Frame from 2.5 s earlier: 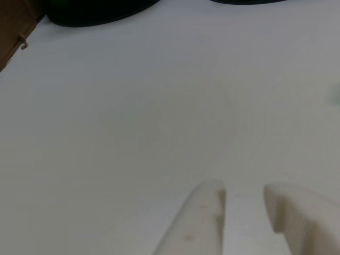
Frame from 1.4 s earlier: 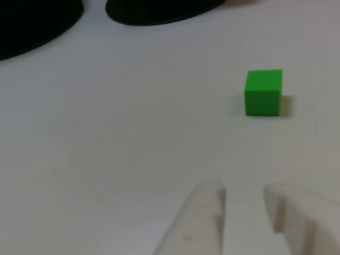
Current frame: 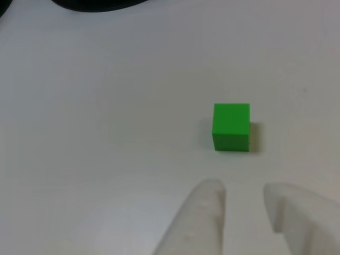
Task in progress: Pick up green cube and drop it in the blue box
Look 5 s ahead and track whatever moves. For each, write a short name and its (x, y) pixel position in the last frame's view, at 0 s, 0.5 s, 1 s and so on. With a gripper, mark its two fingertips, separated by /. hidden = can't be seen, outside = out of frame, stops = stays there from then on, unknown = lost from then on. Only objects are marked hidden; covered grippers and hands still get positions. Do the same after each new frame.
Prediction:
green cube: (231, 127) (248, 217) (234, 254) (233, 254) (208, 213) (194, 183) (203, 178) (237, 169) (286, 147) (288, 148) (298, 152)
white gripper: (218, 182)/(267, 185) (218, 182)/(266, 185) (217, 182)/(266, 185) (217, 182)/(265, 185) (217, 182)/(265, 186) (217, 182)/(277, 185) (217, 182)/(329, 181) (217, 182)/(339, 184) stops

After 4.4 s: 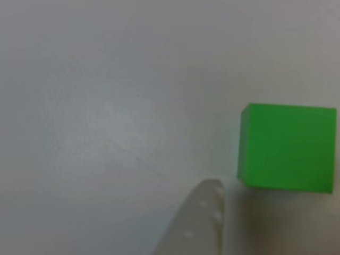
green cube: (286, 148) (296, 150) (302, 162) (308, 173) (313, 187) (317, 202) (321, 217) (311, 222) (296, 224) (286, 227) (286, 227)

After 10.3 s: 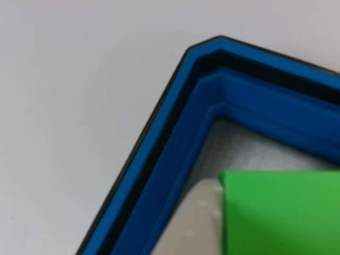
green cube: (286, 227) (286, 227) (286, 227) (292, 210) (294, 214) (285, 213) (256, 188) (239, 89) (242, 50) (248, 79) hidden
white gripper: (217, 182)/(337, 180) (217, 182)/(337, 180) (217, 182)/(337, 180) (218, 182)/(339, 181) (218, 182)/(339, 182) (218, 182)/(328, 182) (218, 182)/(266, 186) (218, 182)/(265, 186) (218, 182)/(265, 186) (218, 183)/(262, 186) (218, 182)/(262, 187)

